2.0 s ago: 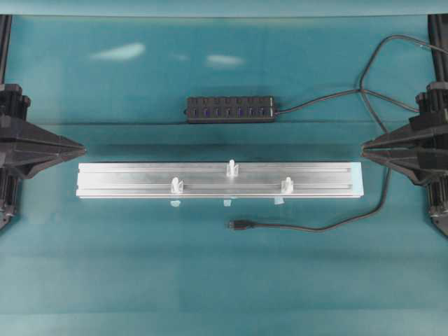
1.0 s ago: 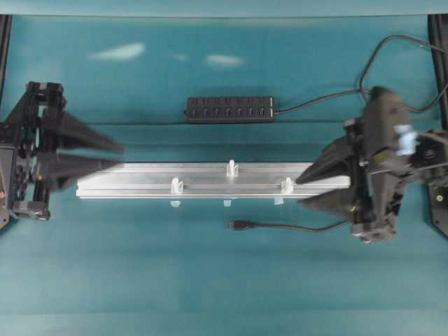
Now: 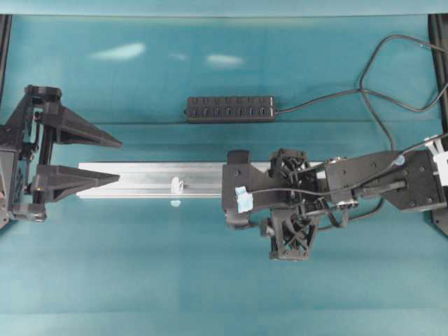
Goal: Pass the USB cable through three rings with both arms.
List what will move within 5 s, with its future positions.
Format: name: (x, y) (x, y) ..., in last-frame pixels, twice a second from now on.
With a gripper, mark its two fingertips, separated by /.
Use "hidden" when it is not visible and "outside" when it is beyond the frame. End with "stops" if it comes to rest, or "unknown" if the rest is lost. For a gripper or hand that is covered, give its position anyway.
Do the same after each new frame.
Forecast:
black USB cable: (379, 123) (379, 123) (379, 123) (379, 123) (379, 124) (379, 125) (379, 124) (380, 123) (391, 111) (398, 99) (402, 94)
robot's left gripper: (119, 141)/(115, 180) (118, 143)/(114, 181) (117, 143)/(113, 181) (117, 142)/(113, 181) (117, 142)/(113, 181) (117, 142)/(113, 181) (117, 142)/(113, 181) (116, 142)/(112, 180) (115, 140)/(111, 178) (109, 138)/(105, 177) (110, 129)/(107, 167)
robot's right gripper: (260, 223)/(260, 208) (256, 224)/(256, 222) (259, 243)/(259, 207) (256, 249)/(256, 214) (257, 246)/(257, 217) (257, 233)/(257, 232) (257, 233)/(257, 232) (263, 222)/(263, 221) (299, 185)/(299, 184) (337, 161)/(337, 161) (362, 165)/(362, 164)

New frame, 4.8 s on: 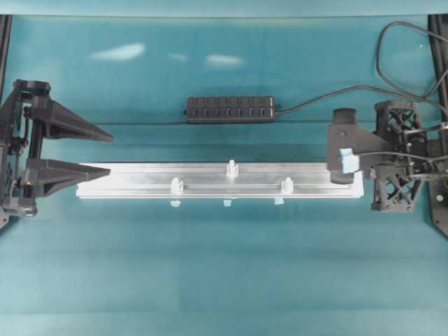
black USB cable: (402, 94) (403, 94) (403, 95) (401, 96) (399, 96) (398, 96) (397, 97) (396, 97) (395, 98) (391, 100) (390, 101)
robot's left gripper: (109, 135)/(106, 173) (109, 123)/(107, 160) (126, 116)/(126, 153) (145, 115)/(147, 150) (148, 113)/(151, 148) (149, 113)/(151, 148) (151, 114)/(153, 149) (152, 114)/(155, 149) (153, 114)/(155, 149) (153, 114)/(155, 149) (189, 123)/(192, 156)
robot's right gripper: (363, 161)/(363, 160) (355, 173)/(355, 172) (344, 181)/(344, 180) (337, 183)/(337, 183) (324, 184)/(325, 183) (318, 187)/(318, 186) (313, 191)/(313, 190) (310, 191)/(310, 190) (307, 189)/(307, 188) (298, 187)/(298, 186) (294, 187)/(294, 187)

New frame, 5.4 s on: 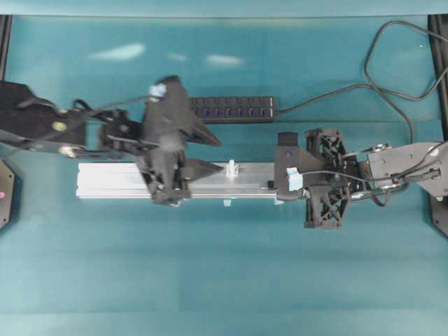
black USB cable: (388, 102) (388, 102) (388, 102) (388, 102) (388, 102) (388, 102) (386, 103) (383, 106) stops
robot's left gripper: (220, 140)/(223, 171) (244, 154)/(244, 184) (269, 169)/(268, 198) (276, 169)/(276, 198) (280, 173)/(280, 195) (280, 180)/(280, 190) (273, 181)/(273, 191) (271, 173)/(271, 183) (268, 168)/(268, 179) stops
robot's right gripper: (289, 186)/(289, 185) (292, 186)/(292, 185) (290, 185)/(290, 185) (289, 185)/(289, 185) (289, 185)/(289, 185) (289, 185)/(289, 185) (296, 196)/(297, 177) (294, 202)/(297, 164) (276, 190)/(280, 154) (268, 188)/(271, 162) (268, 175)/(269, 172)

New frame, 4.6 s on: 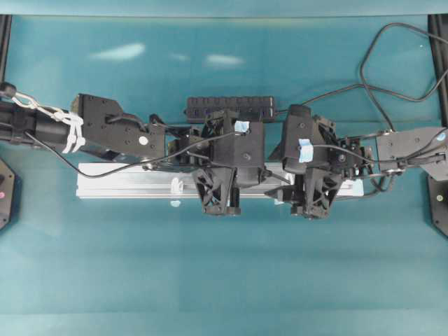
robot's left gripper: (267, 168)/(267, 178) (267, 166)/(267, 177) (262, 165)/(262, 176) (235, 140)/(235, 185) (207, 137)/(208, 181) (200, 136)/(200, 180) (176, 134)/(176, 178) (180, 140)/(180, 183) (204, 144)/(205, 184) (216, 147)/(218, 184) (225, 148)/(227, 182)
robot's right gripper: (268, 188)/(270, 163) (268, 174)/(268, 173) (265, 174)/(265, 173) (267, 168)/(267, 168) (271, 167)/(271, 166) (263, 169)/(263, 169) (250, 170)/(250, 170) (243, 170)/(243, 170) (240, 170)/(240, 169) stops

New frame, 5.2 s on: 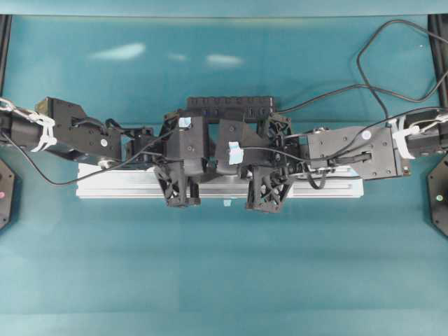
black USB cable: (380, 104) (380, 104) (376, 106) (368, 108) (359, 110) (356, 110) (356, 110) (356, 110) (357, 111) (359, 111) (367, 111)
robot's left gripper: (226, 155)/(227, 174) (226, 161)/(226, 170) (218, 160)/(219, 169) (205, 159)/(205, 169) (201, 149)/(201, 159) (200, 150)/(201, 160) (200, 151)/(200, 161) (201, 152)/(201, 163) (200, 153)/(200, 163) (199, 137)/(200, 176) (178, 121)/(179, 168)
robot's right gripper: (237, 170)/(237, 170) (238, 171)/(238, 170) (241, 194)/(246, 156) (241, 194)/(248, 152) (229, 188)/(235, 146) (211, 171)/(219, 131) (206, 166)/(210, 143) (204, 162)/(205, 161) (204, 164)/(204, 163) (207, 174)/(207, 173) (215, 181)/(215, 180)

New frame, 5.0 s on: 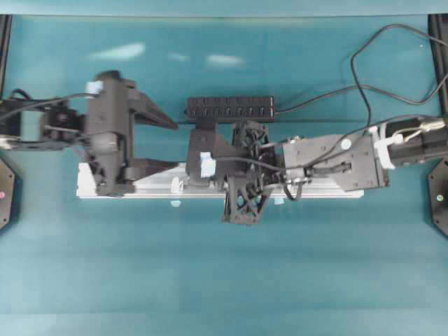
black USB cable: (367, 111) (366, 112) (364, 112) (365, 112) (368, 112) (369, 112) (368, 111) (365, 112) (365, 112) (361, 113) (356, 114)
robot's left gripper: (179, 122)/(180, 168) (137, 116)/(138, 164) (101, 118)/(103, 165) (102, 126)/(102, 170) (102, 126)/(102, 171) (107, 129)/(107, 173) (107, 130)/(108, 173) (107, 129)/(108, 173) (107, 129)/(108, 173) (107, 129)/(108, 173) (103, 133)/(104, 176)
robot's right gripper: (215, 180)/(215, 179) (214, 193)/(214, 192) (202, 193)/(202, 192) (206, 190)/(206, 190) (217, 189)/(217, 189) (216, 177)/(216, 176) (213, 181)/(213, 181) (208, 178)/(208, 177) (209, 185)/(209, 184) (202, 186)/(202, 186) (188, 187)/(188, 186)

